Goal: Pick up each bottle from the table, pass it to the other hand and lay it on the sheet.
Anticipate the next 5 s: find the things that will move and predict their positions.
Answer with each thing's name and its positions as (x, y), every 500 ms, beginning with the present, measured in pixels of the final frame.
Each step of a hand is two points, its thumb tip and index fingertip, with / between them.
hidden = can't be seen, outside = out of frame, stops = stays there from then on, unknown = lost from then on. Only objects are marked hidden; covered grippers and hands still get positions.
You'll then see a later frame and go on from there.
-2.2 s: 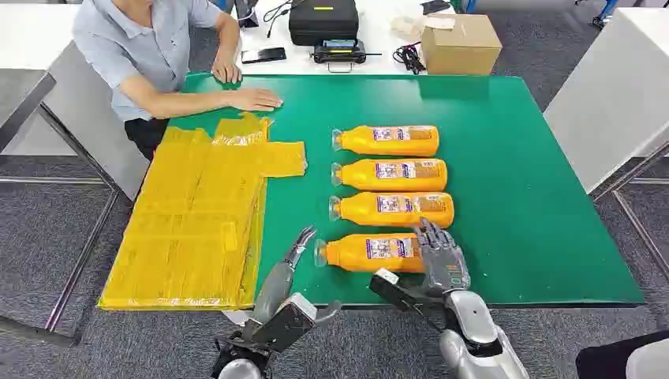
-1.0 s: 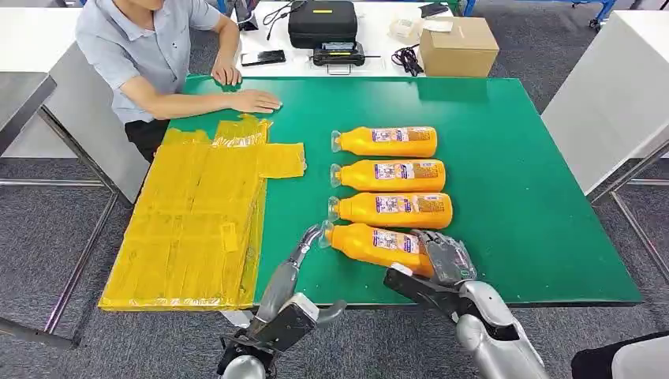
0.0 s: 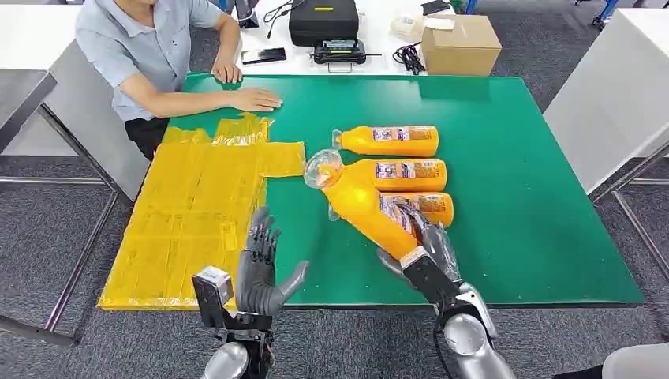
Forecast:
orange detergent bottle: (368, 211) (337, 217) (308, 223) (302, 225) (303, 224) (284, 228) (249, 235) (229, 239) (229, 238) (230, 233) (230, 226)
left robot hand: (305, 264)/(277, 231) (320, 262)/(287, 224) (330, 258)/(294, 208) (323, 244)/(299, 190) (323, 240)/(302, 195) (303, 246)/(287, 203) (268, 254)/(264, 213) (249, 258)/(252, 215) (254, 258)/(256, 205) (262, 250)/(266, 199) (291, 239)/(305, 184)
right robot hand: (379, 252)/(398, 202) (357, 256)/(367, 204) (335, 262)/(339, 209) (326, 265)/(330, 213) (327, 273)/(328, 211) (341, 278)/(340, 209) (363, 278)/(364, 209) (376, 278)/(377, 210) (374, 278)/(372, 213) (376, 276)/(374, 208) (376, 267)/(378, 200)
human hand (seated person) on the left: (266, 91)/(282, 101) (266, 91)/(282, 101) (266, 91)/(282, 101) (259, 84)/(273, 89) (255, 81)/(268, 83) (256, 82)/(269, 84) (257, 83)/(269, 85) (257, 84)/(270, 87) (257, 86)/(270, 90) (257, 87)/(270, 92) (261, 96)/(275, 102)
bystander's hand: outside outside outside outside outside outside outside (635, 212)/(609, 221) (622, 210)/(594, 220) outside outside

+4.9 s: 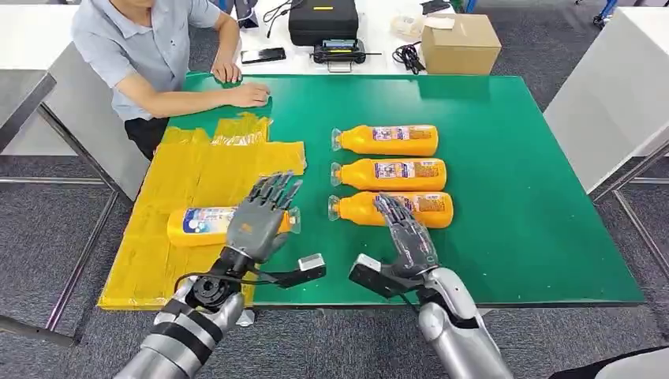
orange detergent bottle: (230, 225) (230, 227) (230, 227) (229, 219) (225, 180) (220, 140) (217, 116) stops
orange detergent bottle: (394, 209) (396, 211) (404, 222) (414, 240) (413, 236) (412, 232) (408, 230) (401, 232) (374, 226) (359, 223) (339, 251)
left robot hand: (286, 235)/(301, 181) (311, 264)/(317, 202) (333, 313)/(314, 235) (333, 307)/(310, 230) (339, 308)/(318, 231) (344, 309)/(326, 231) (351, 309)/(331, 230) (338, 294)/(307, 224) (291, 254)/(259, 226) (314, 264)/(281, 232) (356, 286)/(322, 226)
right robot hand: (374, 269)/(374, 199) (392, 262)/(400, 204) (441, 269)/(444, 214) (443, 269)/(447, 213) (441, 261)/(447, 212) (438, 254)/(447, 210) (437, 252)/(442, 213) (428, 260)/(433, 219) (393, 267)/(404, 220) (376, 268)/(389, 220) (355, 301)/(364, 246)
human hand (seated person) on the left: (257, 86)/(270, 90) (288, 141)/(303, 153) (350, 209)/(356, 227) (354, 212)/(355, 238) (303, 190)/(307, 211) (253, 168)/(260, 185) (223, 155)/(230, 169) (223, 155)/(230, 169) (230, 153)/(236, 165) (257, 144)/(262, 150) (256, 143)/(261, 149)
human hand (seated person) on the right: (213, 72)/(224, 82) (214, 68)/(227, 77) (214, 70)/(229, 80) (214, 72)/(229, 82) (215, 75)/(231, 84) (216, 78)/(232, 86) (216, 80)/(233, 88) (203, 61)/(212, 71) (153, 2)/(137, 5) (167, 4)/(155, 4) (164, 8)/(153, 13)

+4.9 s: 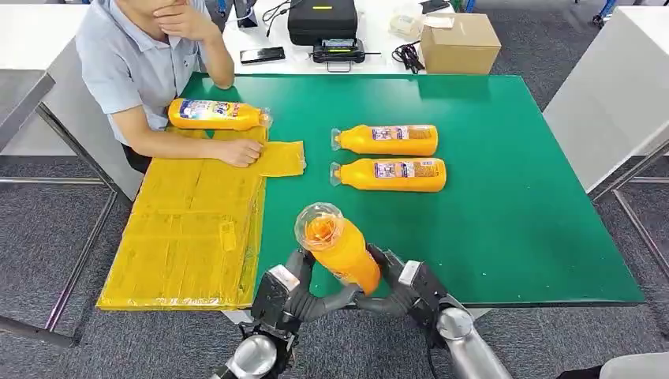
orange detergent bottle: (341, 250) (333, 254) (339, 259) (339, 259) (343, 260) (341, 260) (326, 253) (298, 239) (263, 229) (234, 225) (226, 224)
left robot hand: (355, 288)/(320, 232) (357, 279)/(328, 206) (359, 275)/(331, 202) (355, 270)/(332, 204) (361, 271)/(352, 230) (361, 271)/(350, 230) (346, 267)/(335, 223) (322, 268)/(326, 222) (293, 261)/(307, 221) (267, 250)/(281, 213) (261, 245)/(273, 209)
right robot hand: (356, 302)/(367, 245) (353, 301)/(356, 248) (354, 303)/(361, 253) (354, 304)/(361, 254) (353, 303)/(363, 254) (353, 303)/(349, 235) (361, 290)/(367, 225) (361, 274)/(377, 215) (351, 269)/(366, 210) (345, 269)/(359, 212) (344, 270)/(359, 212)
human hand (seated person) on the left: (256, 143)/(261, 149) (256, 143)/(261, 149) (256, 143)/(261, 149) (256, 143)/(261, 149) (256, 143)/(261, 149) (256, 143)/(261, 149) (256, 143)/(261, 149) (256, 143)/(261, 149) (252, 131)/(258, 136) (252, 123)/(259, 128) (254, 126)/(261, 131)
bystander's hand: outside outside outside outside outside outside outside outside (667, 196)/(660, 207) (659, 189)/(643, 205) (644, 193)/(623, 207)

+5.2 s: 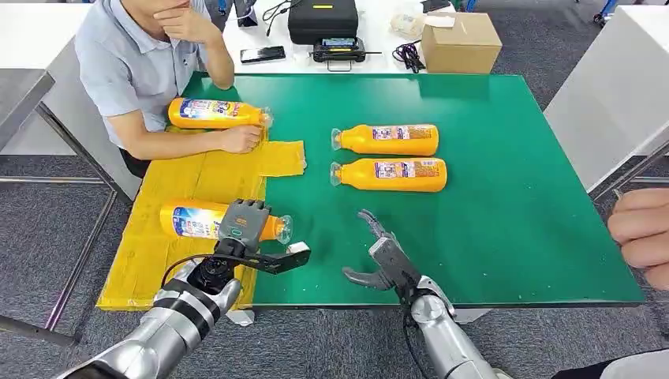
orange detergent bottle: (223, 223) (231, 216) (236, 213) (235, 215) (234, 219) (235, 218) (235, 218) (235, 218) (228, 208) (209, 158) (209, 158)
orange detergent bottle: (391, 175) (391, 175) (391, 175) (391, 175) (391, 175) (391, 175) (397, 201) (406, 233) (402, 232) stops
left robot hand: (259, 243)/(270, 207) (265, 237)/(276, 201) (269, 234)/(280, 198) (280, 233)/(289, 194) (302, 233)/(308, 185) (316, 239)/(320, 177) (321, 270)/(280, 207) (316, 272)/(275, 216) (324, 279)/(287, 215) stops
right robot hand: (344, 270)/(359, 213) (345, 268)/(359, 211) (345, 266)/(359, 209) (345, 267)/(359, 211) (347, 269)/(362, 213) (348, 269)/(367, 215) (397, 262)/(424, 204) (416, 261)/(435, 207) (418, 257)/(438, 204) (420, 255)/(440, 202) (420, 252)/(436, 203)
human hand (seated person) on the left: (255, 127)/(261, 132) (256, 127)/(262, 132) (256, 128)/(262, 132) (256, 127)/(262, 132) (283, 136)/(287, 144) (349, 159)/(350, 176) (353, 192)/(356, 207) (342, 217)/(343, 237) (265, 201)/(261, 217) (237, 141)/(236, 156) (218, 80)/(224, 87)
human hand (seated person) on the right: (163, 10)/(154, 15) (164, 11)/(154, 16) (164, 12)/(155, 17) (164, 12)/(154, 17) (168, 11)/(158, 17) (178, 10)/(169, 17) (181, 14)/(172, 21) (182, 15)/(172, 22) (174, 4)/(164, 7) (159, 1)/(147, 4) (161, 2)/(150, 5)

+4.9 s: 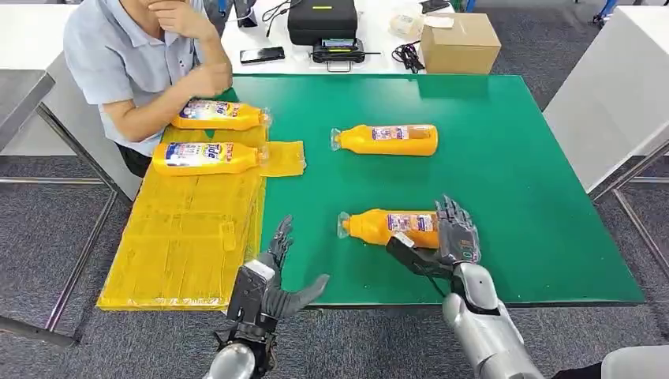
orange detergent bottle: (209, 158) (209, 158) (212, 147) (213, 143) stops
orange detergent bottle: (401, 228) (400, 222) (393, 216) (376, 215) (351, 217) (318, 220) (301, 228) (298, 229) (299, 229) (285, 227) (245, 221)
left robot hand: (327, 276)/(291, 218) (328, 274)/(292, 215) (324, 267)/(284, 208) (311, 253)/(280, 233) (319, 257)/(290, 236) (335, 264)/(303, 230) (326, 247)/(297, 214) (319, 238)/(292, 205) (319, 237)/(294, 205) (307, 240)/(286, 203) (270, 242)/(261, 199)
right robot hand: (420, 253)/(437, 202) (420, 247)/(432, 205) (414, 241)/(426, 204) (394, 253)/(402, 211) (370, 256)/(377, 213) (343, 259)/(346, 213) (324, 266)/(326, 219) (318, 269)/(322, 222) (318, 271)/(324, 217) (329, 274)/(336, 211) (350, 277)/(356, 212)
human hand (seated person) on the left: (221, 66)/(229, 71) (206, 135)/(205, 151) (216, 132)/(218, 157) (238, 157)/(243, 171) (255, 176)/(258, 183) (256, 176)/(259, 183) (255, 175)/(259, 182) (255, 175)/(258, 182) (253, 174)/(257, 181) (232, 174)/(235, 183) (182, 179)/(182, 189)
human hand (seated person) on the right: (160, 2)/(149, 6) (163, 1)/(153, 2) (164, 2)/(154, 6) (167, 2)/(157, 6) (172, 3)/(163, 8) (177, 4)/(169, 12) (172, 4)/(165, 13) (167, 6)/(157, 13) (162, 9)/(143, 16) (159, 8)/(139, 14) (156, 4)/(135, 7)

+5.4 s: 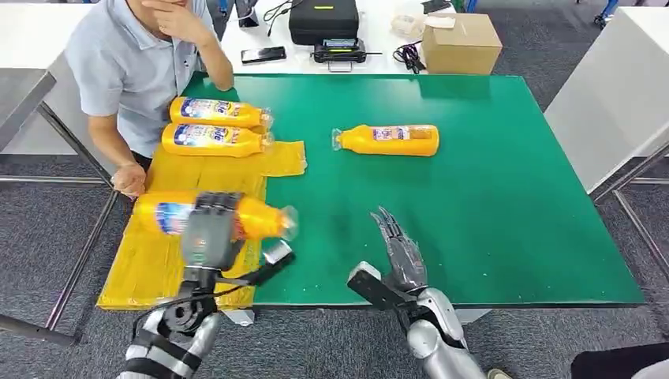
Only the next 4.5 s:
orange detergent bottle: (212, 217) (229, 229) (239, 216) (241, 216) (245, 223) stops
orange detergent bottle: (388, 140) (388, 140) (388, 140) (388, 140) (388, 140) (393, 142) (401, 150) (411, 183) (409, 213) (408, 220)
left robot hand: (240, 244)/(241, 196) (249, 252)/(258, 213) (258, 239)/(268, 203) (260, 239)/(271, 202) (313, 267)/(315, 208) (331, 283)/(316, 209) (337, 290)/(305, 207) (333, 282)/(296, 201) (334, 281)/(299, 199) (339, 278)/(305, 195)
right robot hand: (368, 278)/(372, 214) (367, 277)/(370, 211) (365, 281)/(367, 217) (371, 278)/(375, 215) (375, 273)/(387, 203) (399, 264)/(414, 200) (423, 255)/(439, 199) (430, 249)/(444, 195) (435, 243)/(450, 188) (432, 240)/(444, 187)
human hand (seated person) on the left: (142, 182)/(139, 194) (140, 184)/(136, 196) (143, 183)/(139, 195) (144, 183)/(140, 195) (145, 180)/(141, 192) (251, 158)/(246, 172) (359, 144)/(354, 160) (367, 180)/(362, 196) (355, 206)/(351, 224) (298, 215)/(286, 232)
human hand (seated person) on the right: (154, 1)/(133, 1) (157, 1)/(138, 1) (159, 2)/(142, 4) (159, 3)/(143, 6) (160, 1)/(146, 2) (175, 1)/(164, 1) (196, 2)/(187, 6) (222, 8)/(213, 27) stops

